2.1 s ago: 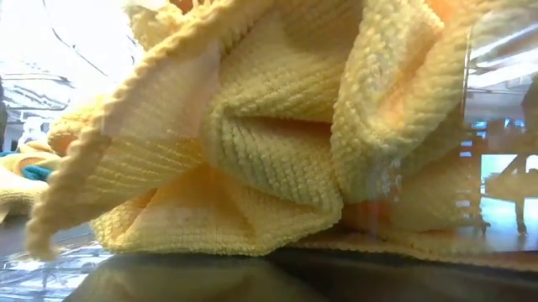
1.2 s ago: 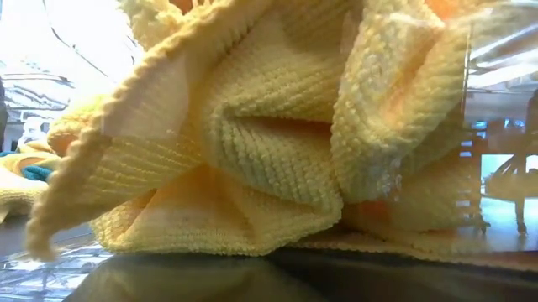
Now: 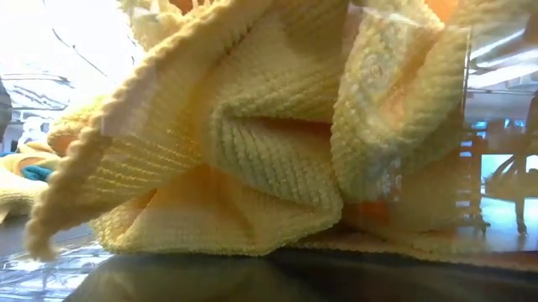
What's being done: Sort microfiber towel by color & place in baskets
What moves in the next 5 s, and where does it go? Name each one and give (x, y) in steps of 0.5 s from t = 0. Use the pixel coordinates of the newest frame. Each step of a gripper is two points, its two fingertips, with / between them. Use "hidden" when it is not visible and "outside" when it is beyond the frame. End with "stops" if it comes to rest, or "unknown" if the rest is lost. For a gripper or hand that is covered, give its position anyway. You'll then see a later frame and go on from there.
robot's left gripper: (201, 38)/(206, 33) (206, 80)/(207, 71) (227, 132)/(227, 125) (238, 176)/(240, 173) (235, 195)/(236, 195) (243, 155)/(243, 155) (262, 81)/(262, 81) (289, 32)/(290, 31) (306, 4)/(306, 3) outside outside
robot's right gripper: (412, 180)/(419, 183) (404, 136)/(415, 145) (407, 82)/(415, 97) (418, 53)/(423, 73) (417, 43)/(420, 65) (408, 31)/(409, 53) (380, 13)/(379, 38) (350, 2)/(348, 29) (328, 1)/(326, 14) (316, 6)/(318, 7) (305, 11)/(309, 4)

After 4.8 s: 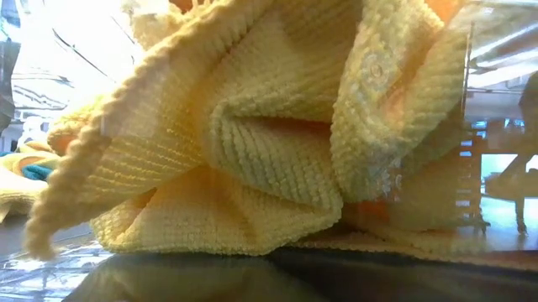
robot's left gripper: outside outside outside (293, 18)/outside (258, 37)/(261, 12) (255, 31)/(255, 3) (245, 1)/outside outside outside outside outside
robot's right gripper: (310, 15)/(312, 9) (300, 9)/(304, 2) (315, 9)/(315, 9) outside (389, 66)/(389, 65) (407, 131)/(407, 130) (418, 179)/(418, 179) (425, 200)/(426, 200) (421, 169)/(427, 169) (416, 129)/(425, 134) (419, 118)/(425, 123)

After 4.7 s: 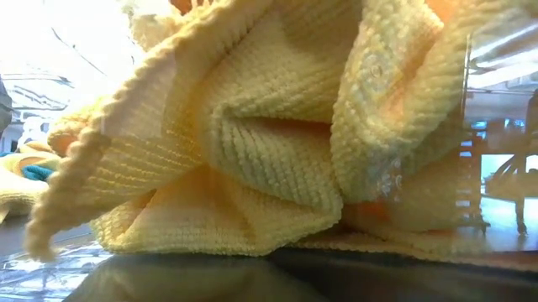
robot's right gripper: (419, 120)/(427, 127) (423, 131)/(424, 131) (425, 176)/(425, 176) (419, 169)/(422, 171) (411, 87)/(414, 97) outside/(408, 13) outside/(413, 3) outside/(414, 4) outside outside outside

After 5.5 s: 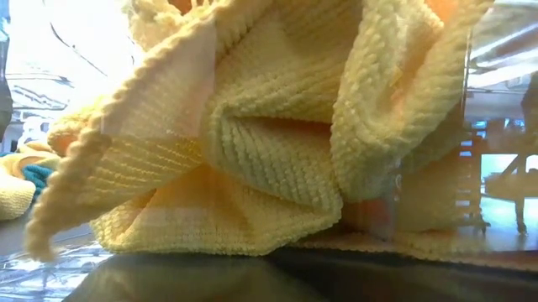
robot's left gripper: outside outside outside (220, 7)/outside (164, 43)/(163, 26) (127, 64)/(112, 34) (48, 53)/outside outside outside outside outside
robot's right gripper: outside outside outside (407, 40)/(407, 40) (431, 64)/(431, 65) (446, 126)/(447, 126) (457, 159)/(457, 159) (460, 165)/(460, 165) (457, 185)/(457, 185) (451, 182)/(458, 184) (425, 114)/(435, 124)

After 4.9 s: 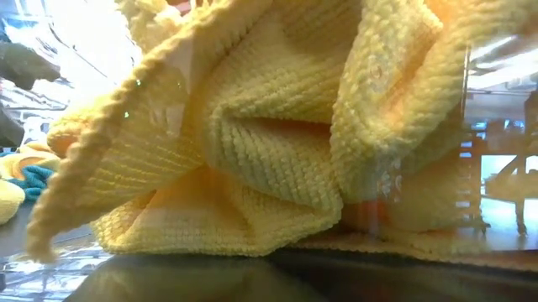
yellow microfiber towel: (8, 200) (11, 194) (19, 126) (46, 96) (92, 65) hidden hidden hidden hidden hidden hidden
robot's right gripper: (433, 131)/(444, 140) (406, 56)/(414, 71) (407, 17)/(408, 40) outside outside outside outside outside outside outside outside

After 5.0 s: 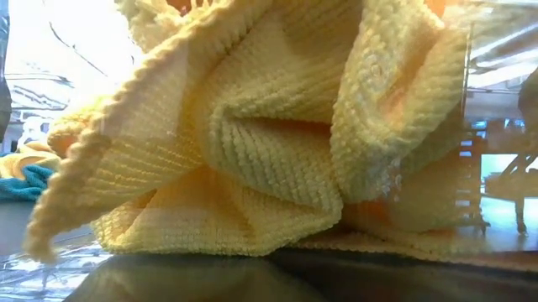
robot's left gripper: outside outside outside outside outside (185, 26)/(175, 5) (148, 66)/(135, 51) (101, 92)/(90, 79) (100, 101)/(94, 88) (103, 102)/(97, 88) (130, 91)/(126, 70)
robot's right gripper: outside outside (392, 27)/(392, 27) (396, 75)/(396, 75) (418, 140)/(418, 140) (445, 180)/(445, 180) (444, 185)/(447, 186) (420, 143)/(432, 149) (414, 141)/(426, 147) (402, 92)/(402, 92) outside

